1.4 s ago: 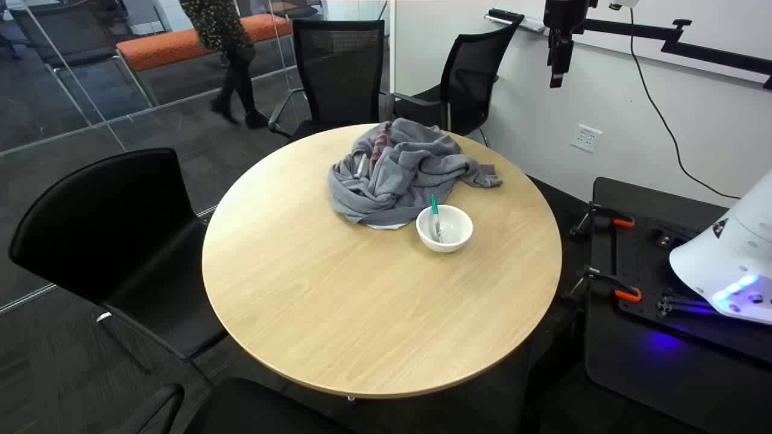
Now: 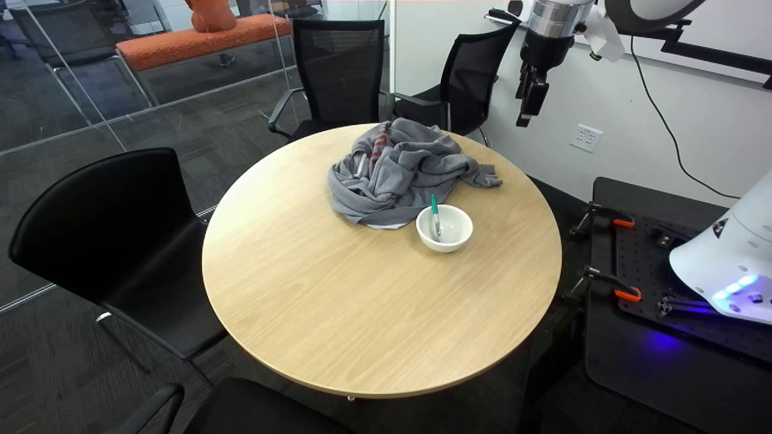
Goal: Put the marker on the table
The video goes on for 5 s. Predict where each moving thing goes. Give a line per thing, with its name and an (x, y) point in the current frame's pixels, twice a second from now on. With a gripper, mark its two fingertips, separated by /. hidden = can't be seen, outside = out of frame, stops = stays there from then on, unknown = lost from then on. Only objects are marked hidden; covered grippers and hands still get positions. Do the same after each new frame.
gripper: (519, 99)/(521, 124) (505, 118)/(500, 144) (478, 148)/(464, 169) (461, 176)/(441, 195) (457, 171)/(434, 184) (458, 167)/(428, 168) (469, 174)/(438, 174) (466, 187)/(435, 189) (465, 195)/(432, 198) (463, 206)/(432, 211) (455, 214)/(438, 217)

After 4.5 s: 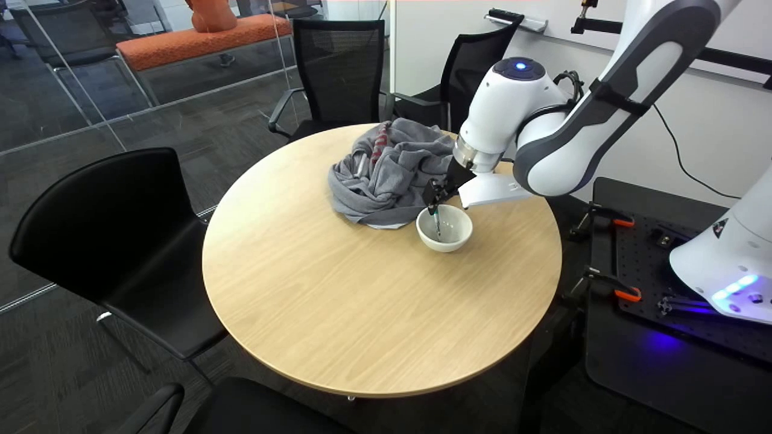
green-capped marker: (435, 217) (435, 217) (435, 217) (436, 217) (438, 217) (435, 216) (427, 200) (423, 217) (418, 234) (414, 250) (409, 262)
gripper: (463, 205)/(432, 210) (455, 214)/(438, 217) (453, 216)/(433, 220) (449, 217)/(432, 221) (444, 219)/(436, 221) (439, 220)/(434, 222) (427, 199)/(422, 200) (409, 206)/(405, 208) (406, 233)/(403, 237) (412, 246)/(409, 250) (408, 262)/(405, 266)

